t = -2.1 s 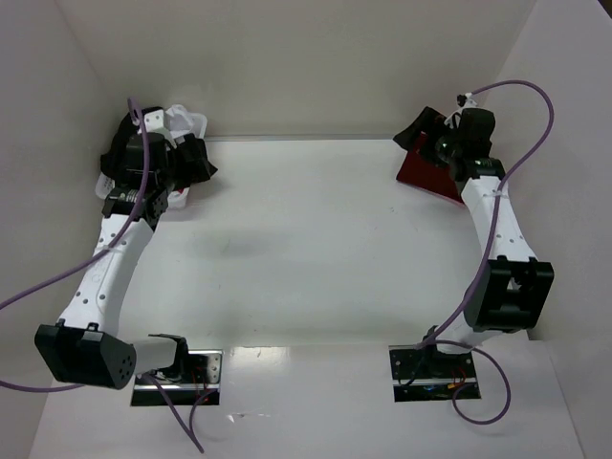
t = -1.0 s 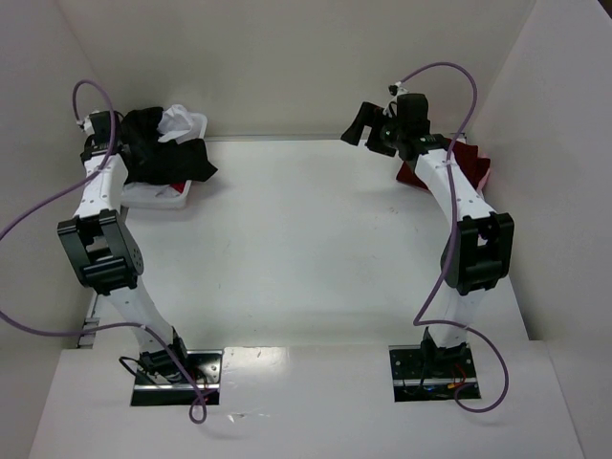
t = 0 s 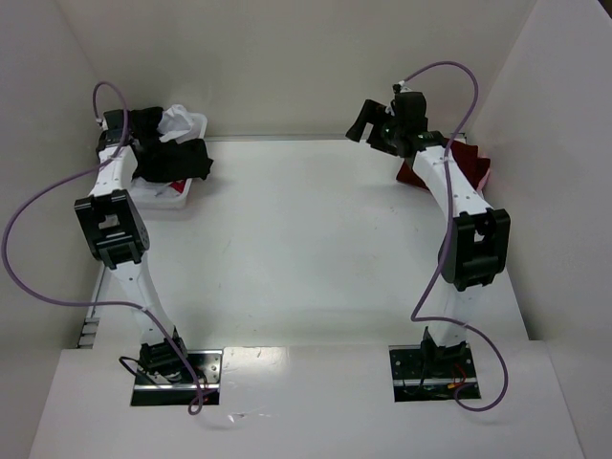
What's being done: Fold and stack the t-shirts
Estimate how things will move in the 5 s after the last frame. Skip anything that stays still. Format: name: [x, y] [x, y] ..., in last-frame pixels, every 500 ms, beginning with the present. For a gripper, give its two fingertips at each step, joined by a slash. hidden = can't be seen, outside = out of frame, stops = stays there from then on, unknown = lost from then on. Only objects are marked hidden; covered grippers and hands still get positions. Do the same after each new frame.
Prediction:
black t-shirt: [157, 153] [187, 119] [296, 213] [327, 275] [327, 275] [327, 275] [326, 272] [307, 263] [284, 260] stops
robot's left gripper: [144, 164]/[144, 164] [186, 87]/[186, 87] [252, 190]/[282, 197] [266, 223]/[293, 227] [298, 245]/[326, 252] [300, 249]/[324, 254] [308, 251]/[308, 251] [259, 229]/[259, 229] [243, 262]/[256, 258] [219, 259]/[247, 247] [208, 253]/[237, 240]
robot's right gripper: [347, 134]/[373, 143] [356, 121]/[383, 130] [379, 155]/[409, 162] [361, 208]/[389, 215] [362, 230]/[389, 239] [364, 230]/[390, 239] [362, 230]/[389, 239] [356, 229]/[383, 239] [330, 221]/[357, 228] [312, 198]/[336, 198] [285, 207]/[308, 201]

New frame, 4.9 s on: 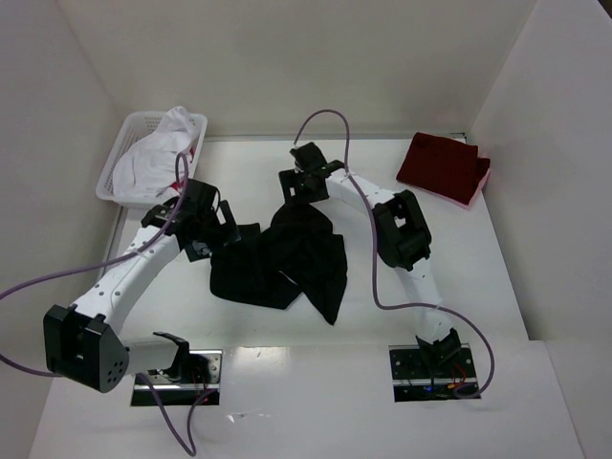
black t-shirt: [284, 260] [284, 260] [284, 260] [284, 261] [284, 262] [283, 260] [290, 237] [289, 158] [304, 158] [293, 247] [304, 268]
robot's left gripper: [210, 254]/[239, 241] [205, 251]/[233, 239] [218, 237]/[246, 228] [242, 225]/[268, 223] [237, 226]/[260, 225] [242, 226]/[248, 225] [240, 206]/[240, 206] [188, 85]/[188, 85] [100, 139]/[100, 139] [185, 156]/[185, 156] [223, 181]/[223, 181]
robot's right gripper: [288, 205]/[311, 200] [289, 205]/[303, 201] [301, 201]/[301, 201] [309, 196]/[309, 196] [312, 210]/[312, 210] [311, 211]/[311, 211] [323, 186]/[323, 186] [383, 57]/[383, 57] [530, 92]/[530, 92] [434, 130]/[434, 130] [383, 171]/[383, 171]

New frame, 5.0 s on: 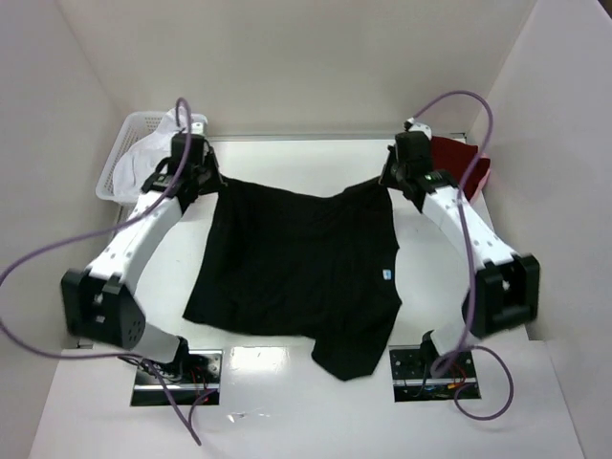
black t-shirt: [304, 268] [304, 253] [302, 248] [300, 248] [298, 252] stops
robot's left gripper: [221, 180]/[221, 180] [219, 167]/[219, 167] [215, 182]/[215, 182] [201, 199]/[201, 199] [188, 214]/[216, 204] [207, 194]/[224, 188] [230, 214]/[232, 214] [221, 230]/[223, 229] [210, 212]/[228, 205] [228, 194]/[245, 187] [237, 203]/[254, 197]
robot's right gripper: [385, 175]/[385, 175] [364, 142]/[364, 142] [367, 166]/[367, 166] [367, 205]/[367, 205] [362, 205]/[381, 215] [357, 204]/[368, 208] [344, 213]/[350, 215] [346, 226]/[352, 228] [351, 230]/[355, 231] [345, 197]/[355, 200] [340, 222]/[344, 223]

